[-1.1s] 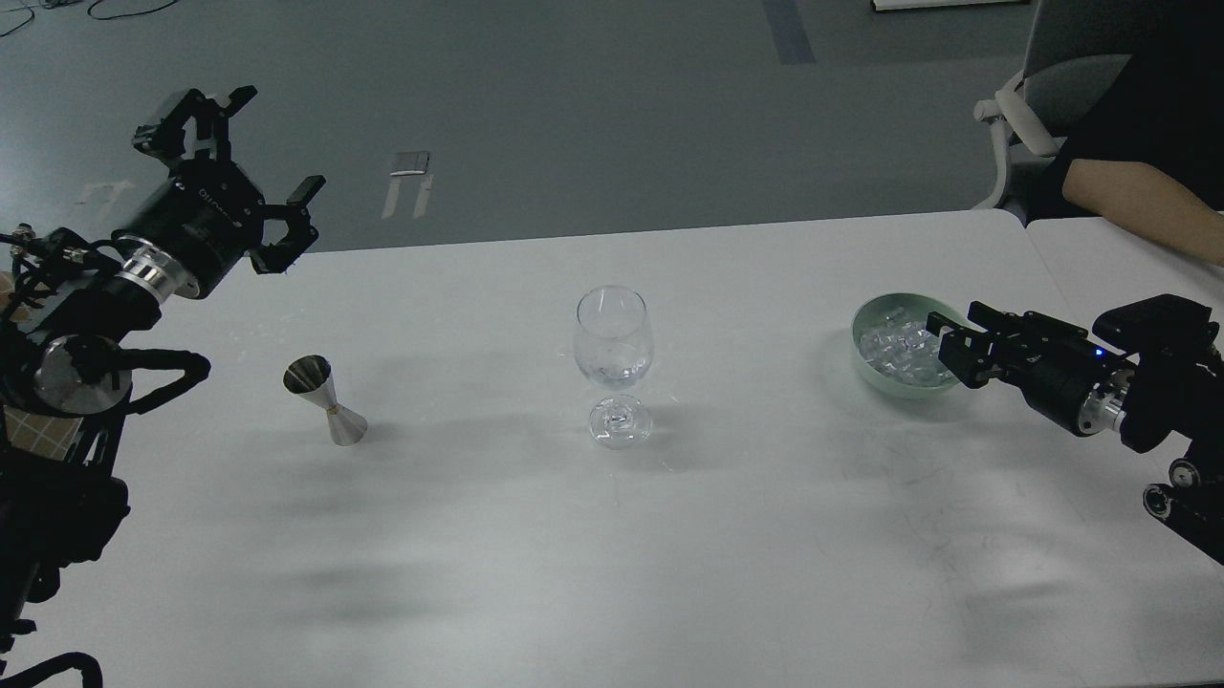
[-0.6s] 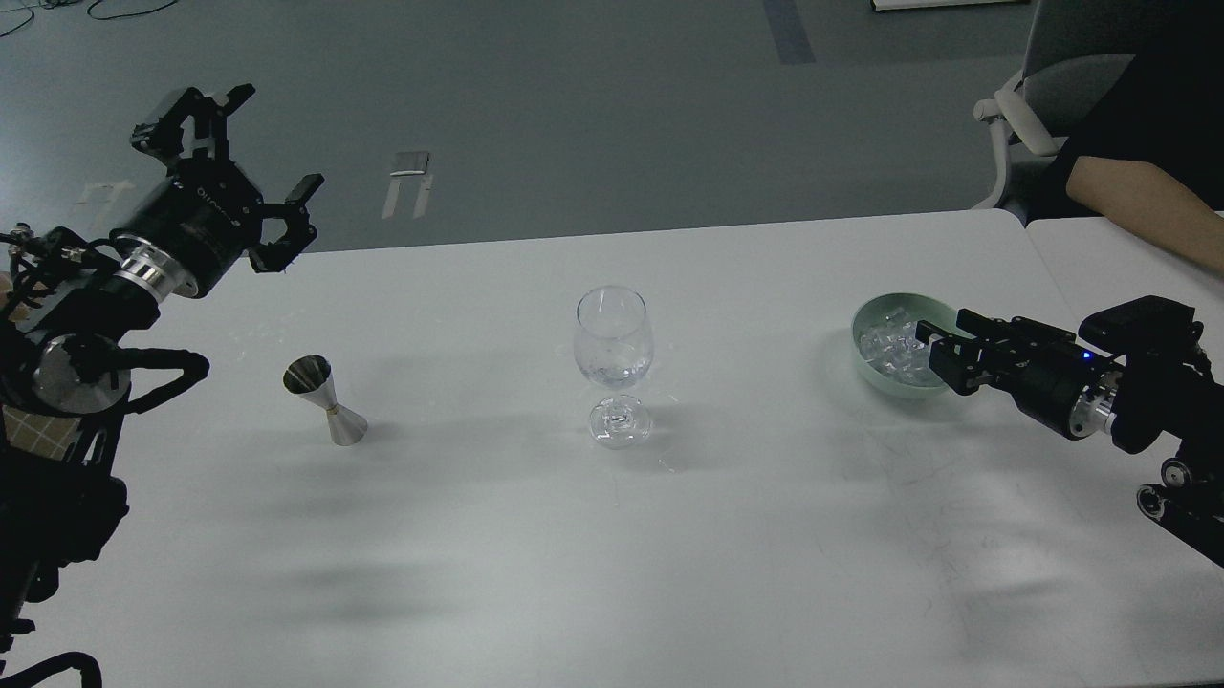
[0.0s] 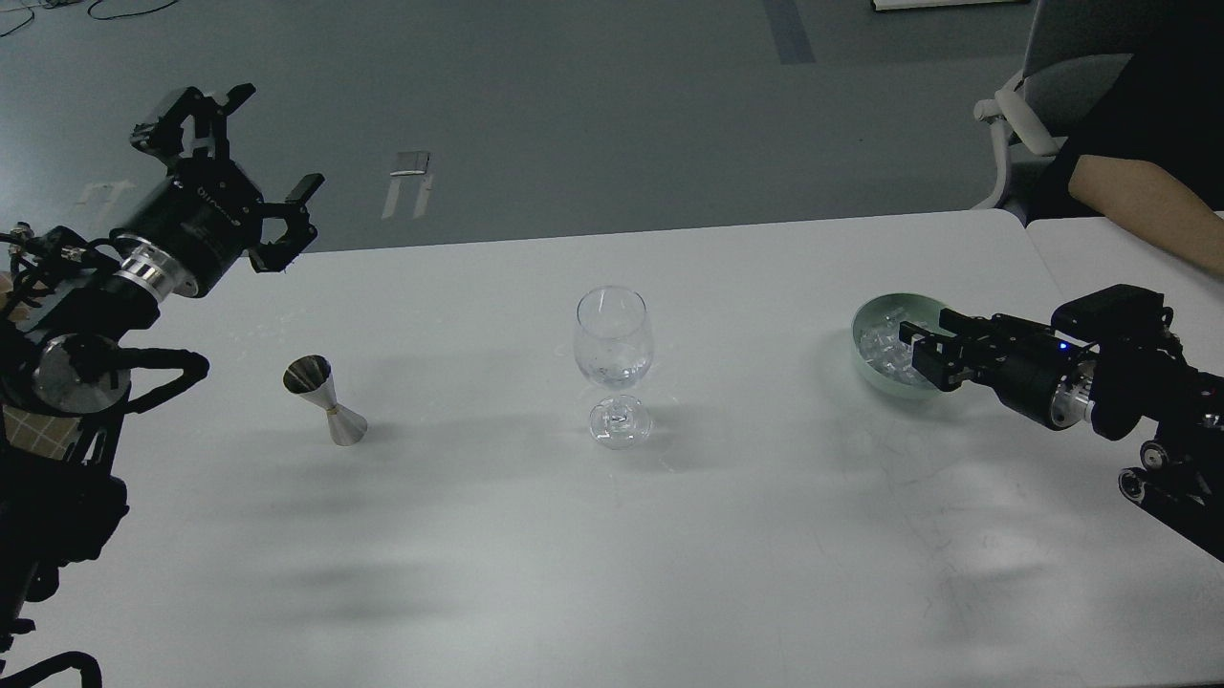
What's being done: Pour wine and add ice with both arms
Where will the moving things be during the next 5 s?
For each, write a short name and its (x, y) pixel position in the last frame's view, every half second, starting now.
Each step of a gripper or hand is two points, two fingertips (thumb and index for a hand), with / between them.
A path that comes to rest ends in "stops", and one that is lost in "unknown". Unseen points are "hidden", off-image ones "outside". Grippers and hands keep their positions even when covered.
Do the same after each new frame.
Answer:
clear ice cube: (905, 336) (905, 336) (905, 336) (905, 336) (906, 333) (897, 219) (787, 230) (674, 256) (615, 280) (607, 287) (605, 300)
right robot hand: (903, 329)/(943, 317) (895, 335)/(933, 324) (890, 332)/(926, 320) (891, 336)/(926, 325) (899, 336)/(916, 334) (882, 229)/(905, 223) (772, 240)/(793, 230) (659, 269)/(677, 253) (599, 293)/(617, 274) (592, 299)/(609, 280) (586, 300)/(604, 279)
robot's right gripper: (901, 339)/(937, 327) (895, 344)/(929, 333) (888, 339)/(922, 327) (892, 343)/(916, 335) (905, 342)/(905, 342) (889, 233)/(889, 233) (766, 252)/(766, 252) (662, 256)/(662, 256) (610, 298)/(610, 298) (597, 309)/(598, 307) (592, 309)/(598, 300)

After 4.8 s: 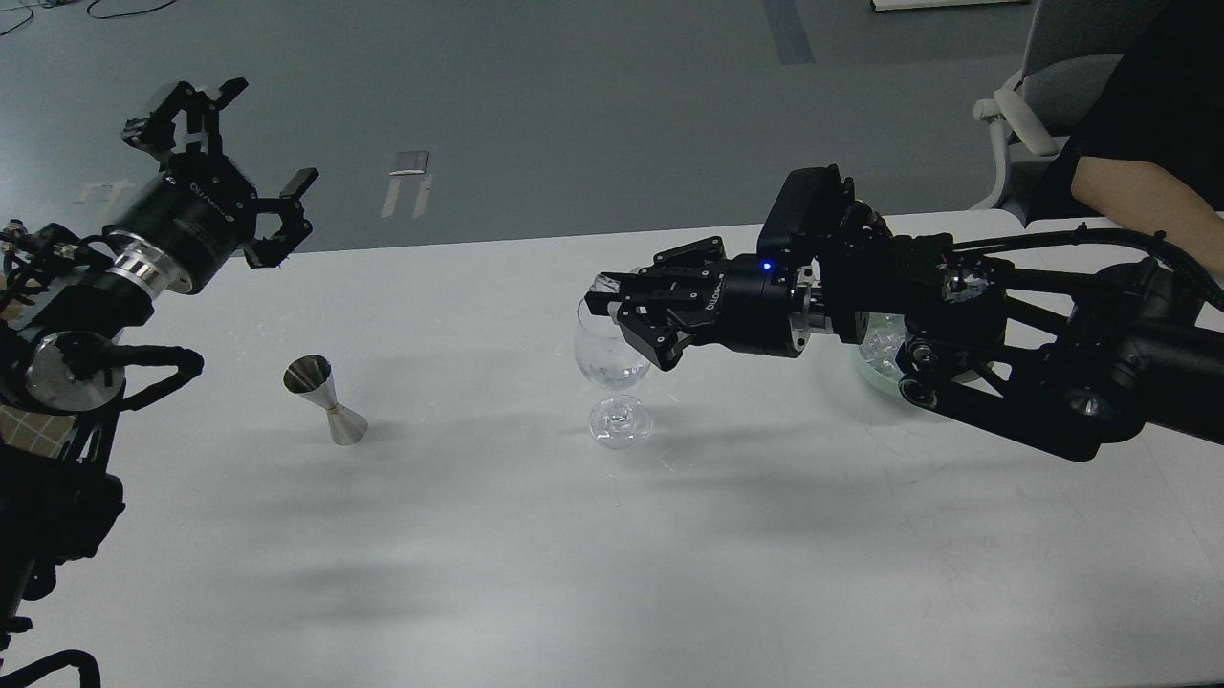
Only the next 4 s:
clear ice cube: (604, 287) (608, 331) (611, 366) stops
left robot hand: (312, 172)/(243, 82) (312, 171)/(242, 81) (312, 169)/(242, 79) (312, 167)/(241, 75) (299, 158)/(228, 68) (301, 118)/(222, 26) (327, 65)/(245, 3) (326, 17)/(249, 0) (341, 1)/(262, 0)
right robot hand: (589, 298)/(606, 279) (580, 305)/(600, 280) (570, 310)/(593, 279) (568, 219)/(622, 175) outside outside outside outside outside
robot's left gripper: (240, 83)/(307, 165) (239, 80)/(306, 162) (238, 80)/(306, 162) (238, 77)/(306, 160) (225, 75)/(294, 156) (217, 20)/(293, 104) outside/(322, 54) outside/(319, 7) outside
robot's right gripper: (596, 306)/(600, 300) (578, 317)/(592, 296) (577, 326)/(600, 293) (566, 244)/(620, 191) outside/(752, 22) outside outside outside outside

